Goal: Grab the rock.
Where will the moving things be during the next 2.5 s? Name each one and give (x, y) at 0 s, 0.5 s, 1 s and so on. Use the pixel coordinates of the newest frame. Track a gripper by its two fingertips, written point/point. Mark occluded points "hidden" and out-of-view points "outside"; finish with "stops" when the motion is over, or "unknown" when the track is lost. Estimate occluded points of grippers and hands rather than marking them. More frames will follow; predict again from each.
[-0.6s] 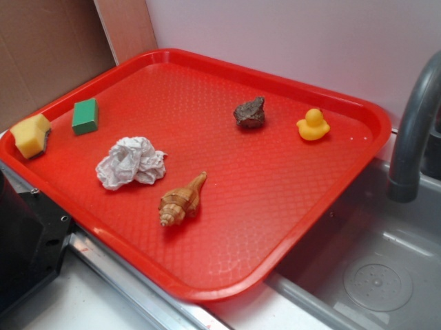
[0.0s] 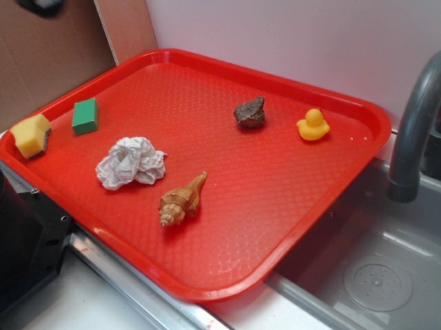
dark brown rock: (249, 113) (249, 113) (249, 113) (246, 113) (229, 112) (151, 43)
robot's right gripper: (34, 7)/(68, 23) (169, 60)/(193, 88) (230, 78)/(251, 107) (251, 100)/(270, 127) (244, 103)/(260, 122) (140, 41)/(164, 52)

